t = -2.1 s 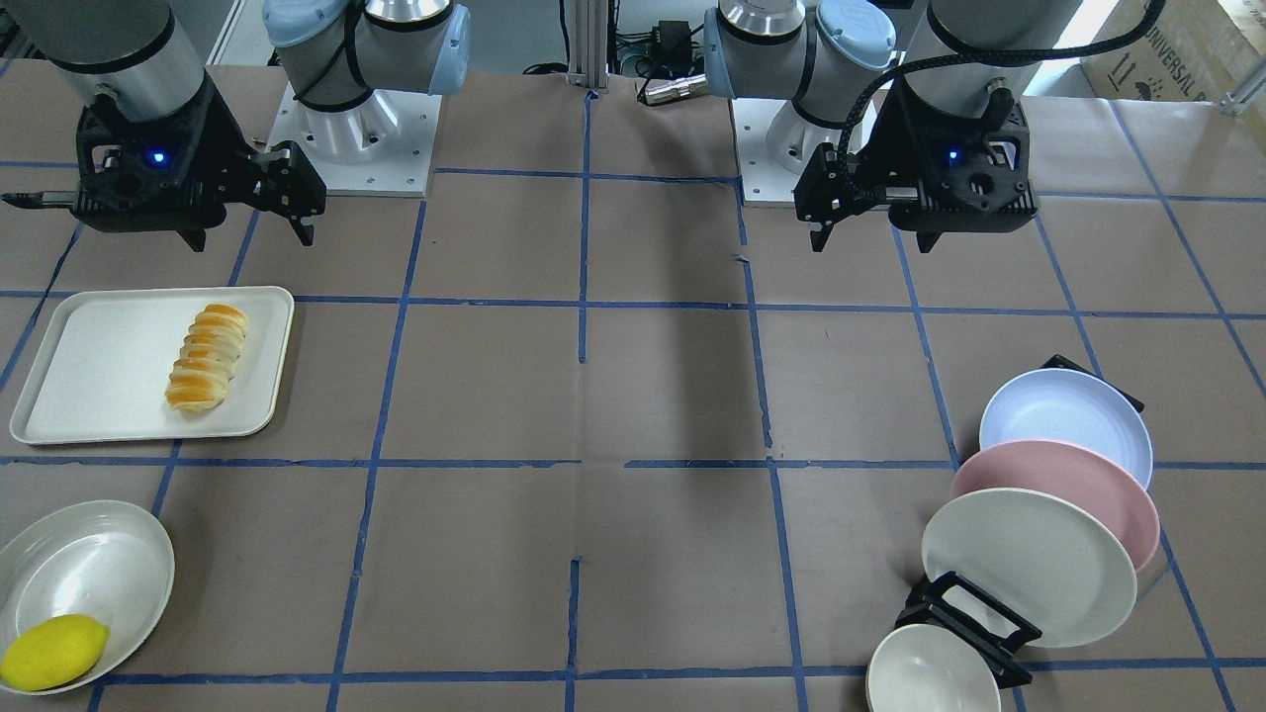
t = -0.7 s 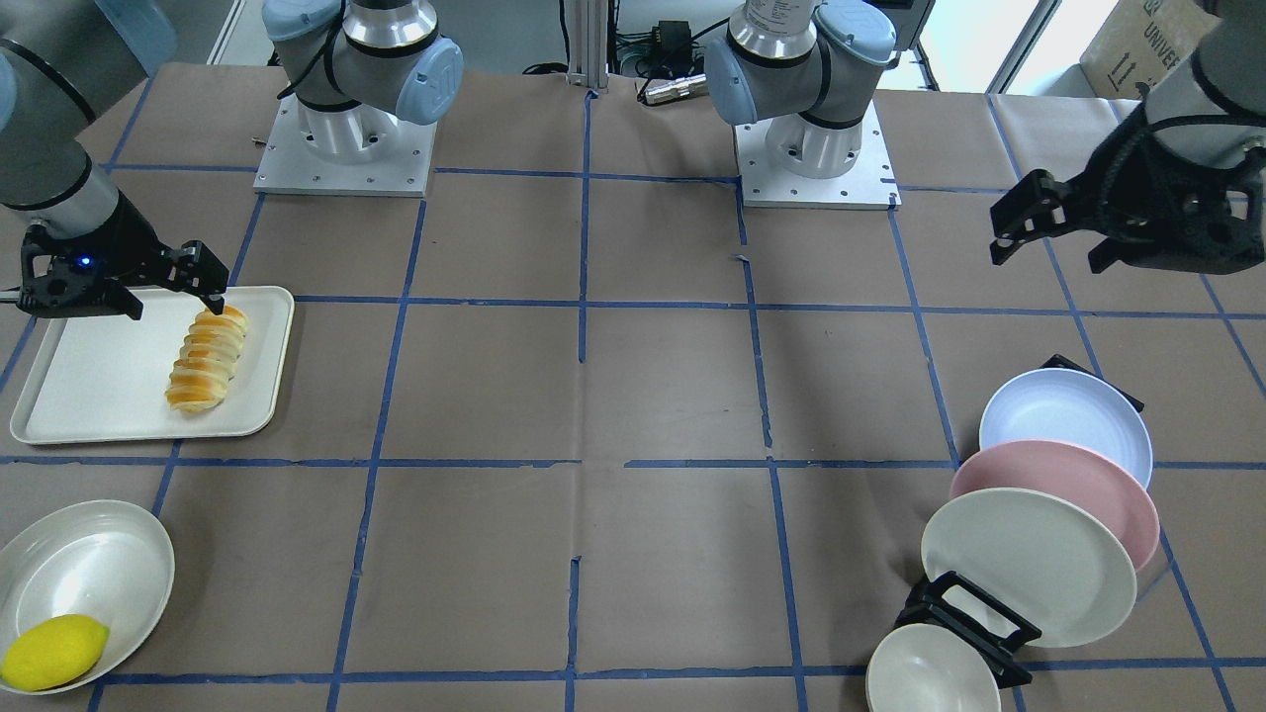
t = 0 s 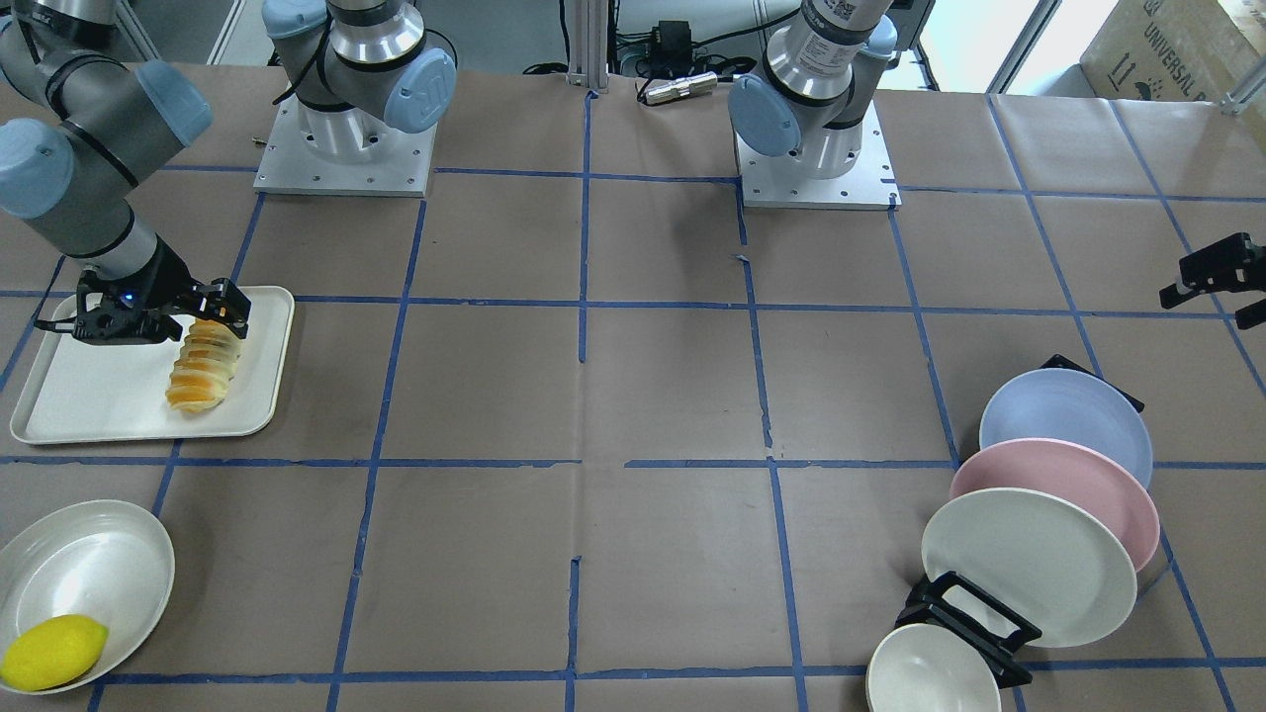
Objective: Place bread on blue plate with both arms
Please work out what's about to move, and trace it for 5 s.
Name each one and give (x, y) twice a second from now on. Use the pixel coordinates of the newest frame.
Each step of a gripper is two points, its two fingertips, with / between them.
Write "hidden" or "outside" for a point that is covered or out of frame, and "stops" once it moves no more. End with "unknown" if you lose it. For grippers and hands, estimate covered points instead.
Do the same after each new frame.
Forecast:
ridged bread loaf: (206, 356) (205, 358) (204, 359) (197, 346) (189, 304) (193, 241) (221, 214) (263, 207) (305, 199) (322, 198) (322, 201)
blue plate: (1066, 433) (1066, 433) (1066, 433) (1065, 433) (1066, 431) (1071, 424) (1059, 396) (1039, 359) (1019, 321) (948, 305) (818, 339)
robot's left gripper: (1233, 318)/(1163, 299) (1213, 390)/(1151, 370) (1174, 457)/(1117, 438) (1135, 470)/(1092, 454) (1124, 465)/(1110, 460) (1146, 456)/(1143, 455) (1147, 450)/(1144, 448) (1142, 410)/(1140, 409) (1120, 351)/(1117, 350) (1048, 322)/(1044, 321) (894, 355)/(890, 353)
robot's right gripper: (240, 333)/(178, 335) (242, 344)/(182, 346) (229, 353)/(187, 355) (202, 346)/(190, 346) (197, 293)/(188, 293) (196, 228)/(186, 228) (269, 183)/(258, 184) (344, 169)/(333, 170) stops

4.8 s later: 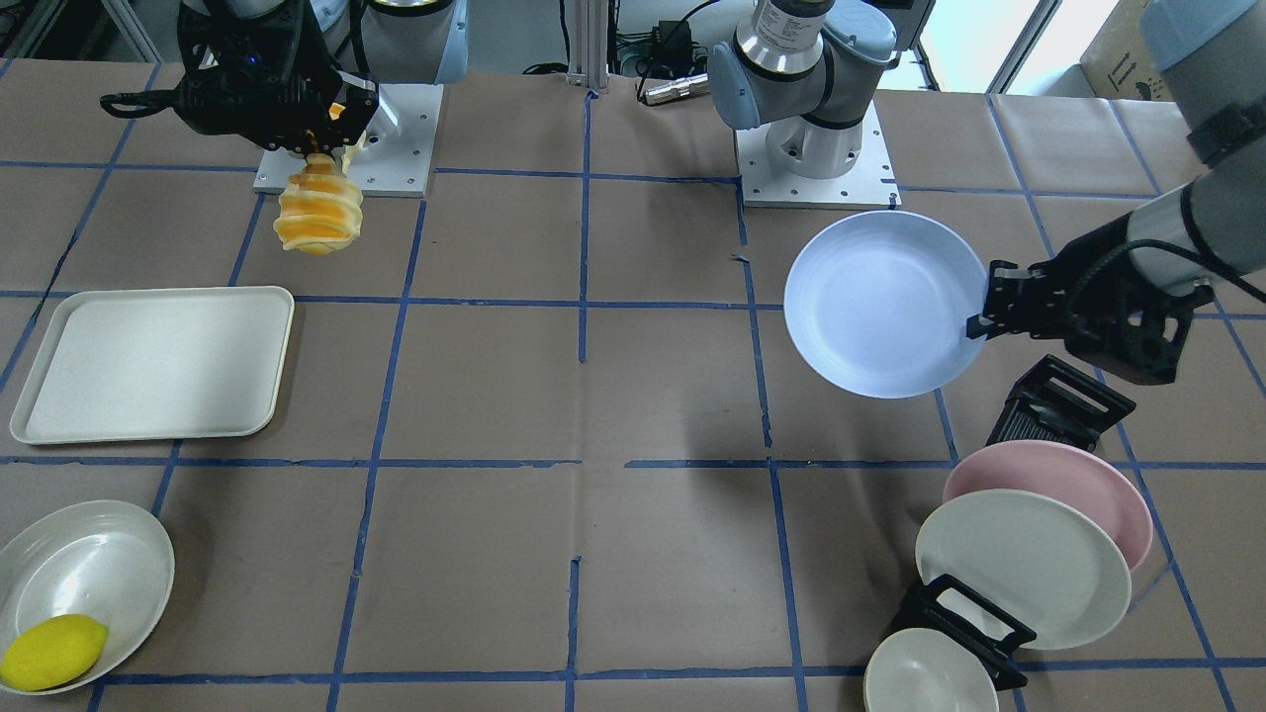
ridged bread loaf: (322, 200) (322, 202) (325, 213) (333, 242) (382, 307) (441, 377) (490, 429) (542, 470) (567, 479) (580, 475) (591, 471)
blue plate: (886, 305) (732, 382) (617, 441) (587, 461) (576, 469) stops
robot's left gripper: (970, 334)/(967, 332) (799, 410)/(795, 408) (676, 478)/(672, 476) (647, 488)/(642, 486) (714, 487)/(668, 471) (869, 389)/(783, 376) (924, 302)/(826, 296) (904, 263)/(805, 256) stops
robot's right gripper: (336, 173)/(325, 174) (337, 175)/(325, 176) (337, 176)/(326, 177) (343, 203)/(332, 203) (375, 269)/(365, 270) (476, 366)/(466, 367) (536, 444)/(527, 444) (566, 462)/(557, 462) (569, 458)/(561, 458) (597, 451)/(552, 451) (606, 444)/(533, 443)

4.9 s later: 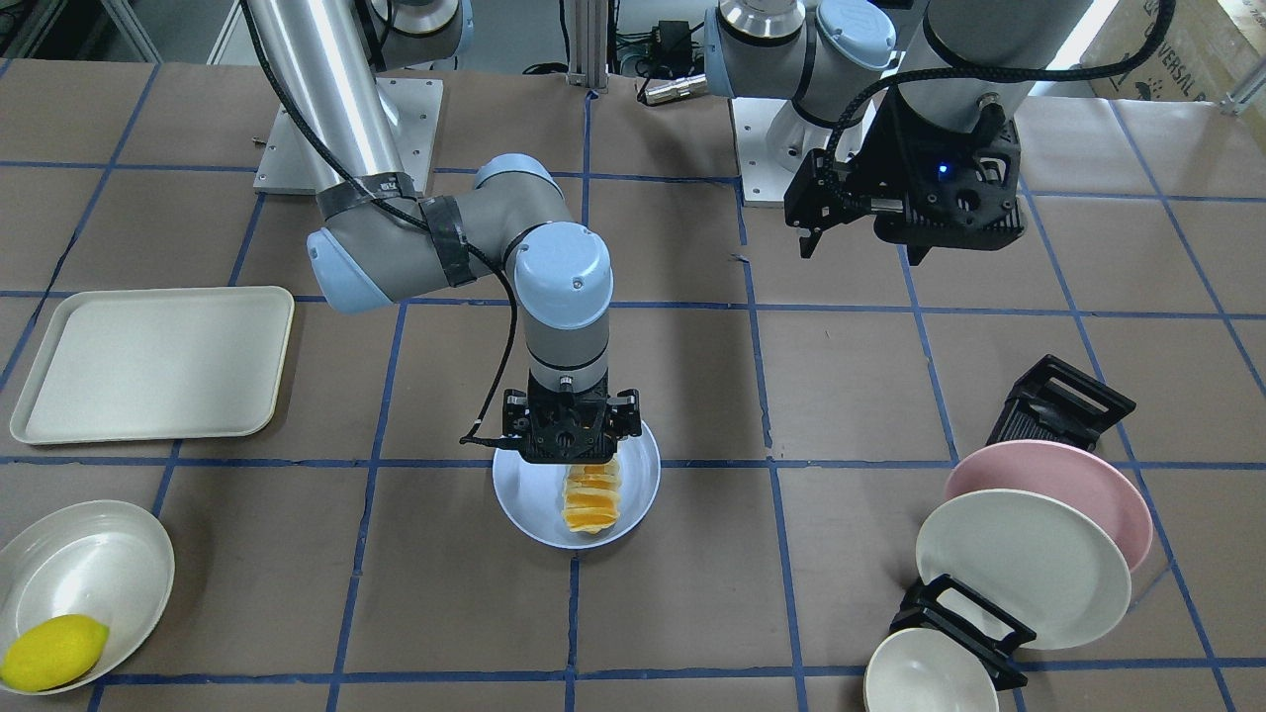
robot's left gripper: (906, 258)/(808, 251) (905, 258)/(808, 252) (903, 260)/(806, 254) (904, 288)/(806, 282) (904, 284)/(809, 279) (905, 260)/(811, 259) (931, 284)/(832, 288) (913, 289)/(814, 283) (920, 270)/(821, 264) (917, 308)/(820, 303) (919, 313)/(822, 309)
robot's right gripper: (609, 446)/(536, 445) (565, 440)/(484, 441) (454, 398)/(359, 402) (416, 303)/(314, 309) (400, 239)/(297, 245) (403, 217)/(302, 222) (395, 211)/(296, 215) (364, 216)/(264, 216) (360, 212)/(260, 212) stops

